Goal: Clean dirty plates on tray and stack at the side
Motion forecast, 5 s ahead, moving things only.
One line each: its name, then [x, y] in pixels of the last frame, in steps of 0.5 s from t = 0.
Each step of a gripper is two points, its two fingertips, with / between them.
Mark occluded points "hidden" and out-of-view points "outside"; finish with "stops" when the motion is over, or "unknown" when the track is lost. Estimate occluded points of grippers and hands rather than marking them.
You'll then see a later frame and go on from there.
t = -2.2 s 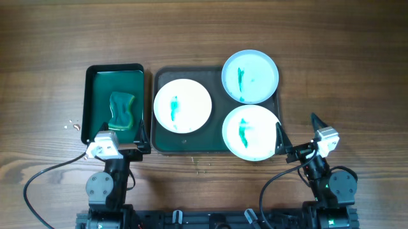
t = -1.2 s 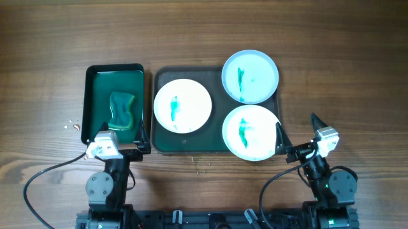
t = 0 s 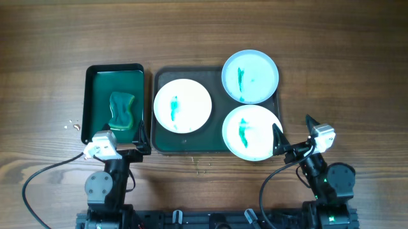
green sponge: [121, 111] [121, 111] [121, 111] [121, 111] [121, 111] [121, 111] [121, 112] [124, 111] [149, 106] [171, 110] [179, 116]
robot's left gripper: [109, 125]/[140, 121] [102, 126]/[136, 120] [116, 98]/[148, 88] [105, 108]/[137, 94] [100, 112]/[131, 98] [103, 111]/[127, 100] [114, 108]/[130, 104] [123, 114]/[124, 114] [144, 90]/[144, 90] [177, 103]/[177, 103] [192, 110]/[192, 110]
robot's right gripper: [275, 125]/[305, 116] [273, 114]/[303, 106] [261, 92]/[287, 89] [220, 98]/[233, 99] [209, 104]/[217, 104] [211, 105]/[211, 105] stops

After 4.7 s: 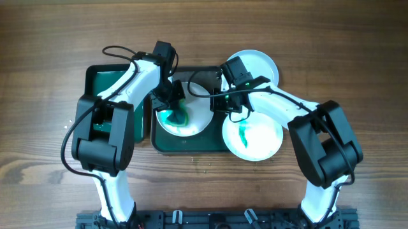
green sponge: [176, 114] [182, 117] [190, 113] [183, 115] [176, 116] [170, 115] [164, 106] [158, 97] [149, 90] [144, 86] [145, 85]
white plate: [185, 109] [183, 109] [184, 108] [184, 109] [183, 109] [183, 110] [185, 111] [187, 112] [195, 103] [204, 85] [210, 76]
robot's left gripper: [177, 108]/[177, 108] [183, 110]/[184, 110] [194, 104]/[194, 104] [167, 116]/[167, 116] [196, 105]/[196, 105] [172, 116]/[172, 116] [189, 104]/[189, 104] [163, 94]/[163, 94] [142, 77]/[142, 77] stops
robot's right gripper: [212, 107]/[212, 107] [210, 107]/[210, 107] [211, 107]/[211, 107] [210, 108]/[210, 108] [210, 107]/[210, 108] [210, 108]/[210, 108] [211, 107]/[211, 107] [211, 107]/[211, 107] [224, 100]/[224, 100] [228, 84]/[228, 84] [230, 78]/[230, 78]

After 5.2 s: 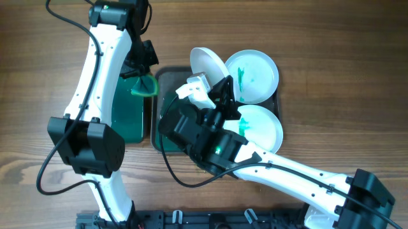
green sponge: [145, 85] [145, 85] [145, 85] [145, 85] [161, 90] [167, 90] [171, 91] stops
white plate: [212, 74] [209, 83] [207, 107] [222, 90] [277, 76] [316, 88] [311, 94] stops
robot's left gripper: [142, 74]/[142, 74] [142, 74]/[143, 74] [142, 75]/[143, 74] [143, 75]/[143, 75] [160, 78]/[160, 78] [166, 79]/[167, 79] [171, 80]/[171, 80] stops
robot's right gripper: [230, 78]/[230, 78] [227, 79]/[227, 79] [230, 95]/[230, 95] [256, 85]/[256, 85] [310, 83]/[310, 83] [343, 101]/[344, 102] [329, 114]/[336, 121] [309, 121]/[318, 128] [287, 128]/[294, 131] [281, 140]/[287, 142] [280, 139]/[285, 141]

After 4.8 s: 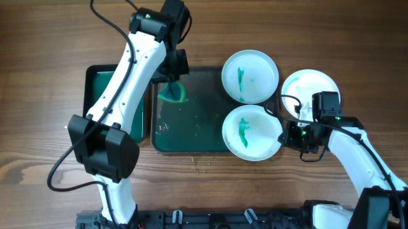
green sponge: [172, 92] [172, 92] [172, 91] [172, 91] [172, 91] [172, 89] [175, 101] [179, 112] [191, 115] [187, 120] [187, 120]
white plate: [252, 132] [252, 132] [229, 128] [205, 124] [197, 115] [197, 116] [192, 112] [190, 111] [189, 111] [187, 116] [186, 116]
robot's left gripper: [171, 80]/[171, 80] [171, 80]/[171, 80] [171, 79]/[172, 79] [172, 79]/[172, 79] [172, 79]/[172, 79] [171, 77]/[171, 77] [174, 90]/[174, 90] [180, 103]/[180, 103] [203, 112]/[203, 112] [179, 103]/[179, 103] [196, 115]/[196, 115]
robot's right gripper: [279, 139]/[286, 141] [279, 140]/[282, 141] [271, 141]/[272, 141] [234, 124]/[234, 124] [222, 124]/[226, 126] [223, 108]/[227, 109] [222, 111]/[222, 111] [218, 111]/[218, 111] [218, 112]/[218, 112] [216, 112]/[216, 112] [215, 113]/[215, 113]

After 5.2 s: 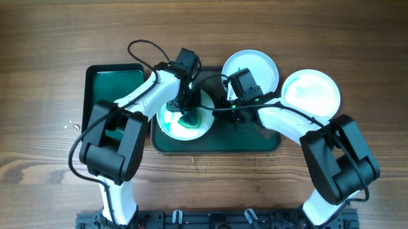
green sponge: [189, 118] [195, 117] [200, 117] [182, 112] [155, 102] [149, 100] stops
white plate: [186, 114] [186, 115] [186, 116] [186, 115] [186, 114] [187, 115] [201, 111] [215, 95] [218, 89] [217, 90] [215, 101]
robot's left gripper: [190, 108]/[190, 108] [174, 119]/[174, 119] [204, 110]/[204, 110] [167, 108]/[167, 108] [152, 88]/[153, 88] [146, 88]/[146, 88] stops
robot's right gripper: [214, 113]/[215, 113] [214, 113]/[215, 113] [215, 113]/[215, 113] [214, 113]/[215, 113] [214, 113]/[215, 114] [213, 117]/[213, 117] [228, 105]/[228, 105] [240, 93]/[240, 93] [234, 88]/[234, 88] [232, 85]/[232, 85] [230, 103]/[230, 103]

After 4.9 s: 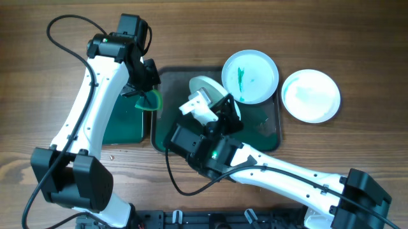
white plate: [215, 102] [214, 99] [277, 70] [319, 83] [312, 94] stops
pale blue-white plate: [250, 76] [250, 76] [250, 76] [250, 76] [250, 76] [250, 77] [250, 78] [245, 84] [222, 108] [211, 116] [211, 115]
robot's right gripper: [230, 97]/[230, 97] [246, 97]/[246, 97] [309, 85]/[309, 85] [342, 102]/[342, 102] [321, 105]/[334, 116] [278, 86]/[290, 91] [267, 94]/[275, 98] [265, 102]/[267, 103] [238, 126]/[240, 126] [230, 115]/[242, 112] [227, 103]/[236, 99]

